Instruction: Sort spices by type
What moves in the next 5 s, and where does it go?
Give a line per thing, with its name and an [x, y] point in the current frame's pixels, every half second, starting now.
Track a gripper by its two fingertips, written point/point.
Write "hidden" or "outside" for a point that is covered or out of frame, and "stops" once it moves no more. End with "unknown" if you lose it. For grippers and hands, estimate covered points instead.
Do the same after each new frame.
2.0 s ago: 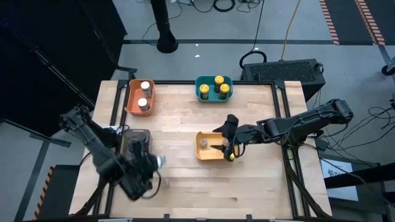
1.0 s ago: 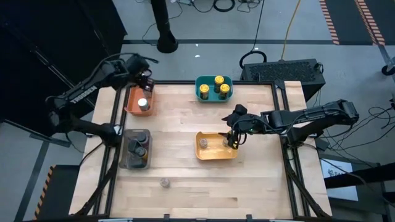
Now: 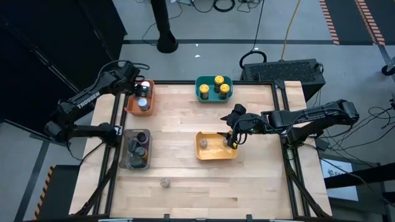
white-capped spice jar: [146, 93] [143, 95] [142, 96] [141, 96] stops
robot's left gripper: [132, 90]/[139, 91] [135, 95]/[142, 97] [135, 95]/[143, 97] [134, 94]/[143, 96] [132, 92]/[141, 95] [142, 97]/[149, 101] [169, 117]/[170, 126] [174, 161]/[173, 172] [163, 178]/[163, 190] [165, 177]/[166, 188] [166, 176]/[166, 187]

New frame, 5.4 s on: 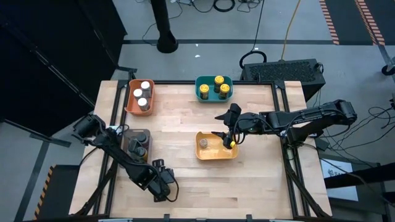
robot's left gripper: [167, 176]/[168, 187] [168, 177]/[168, 186] [187, 162]/[187, 171] [204, 140]/[203, 149] [213, 137]/[212, 145] [217, 140]/[217, 148] [213, 141]/[213, 149] [208, 146]/[207, 154] [210, 145]/[209, 155] [209, 139]/[207, 150] [196, 147]/[195, 160]
robot's right gripper: [211, 131]/[215, 119] [212, 132]/[215, 119] [224, 139]/[227, 125] [236, 136]/[243, 126] [238, 134]/[245, 124] [239, 134]/[246, 124] [239, 134]/[246, 124] [239, 134]/[246, 124] [239, 134]/[246, 124] [239, 134]/[246, 123] [230, 135]/[235, 122]

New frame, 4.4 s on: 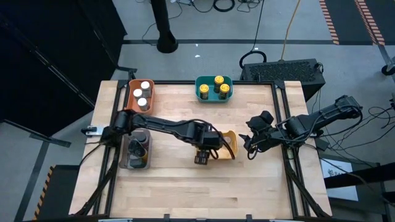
robot's left gripper: [209, 141]/[208, 152] [202, 144]/[200, 156] [187, 152]/[185, 165] [183, 120]/[182, 131] [155, 113]/[155, 123] [148, 115]/[148, 125] [154, 119]/[154, 128] stops
robot's right gripper: [239, 134]/[246, 124] [232, 135]/[238, 122] [212, 146]/[213, 129] [219, 137]/[219, 120] [243, 127]/[245, 113] [258, 127]/[259, 112] [256, 128]/[258, 113] stops

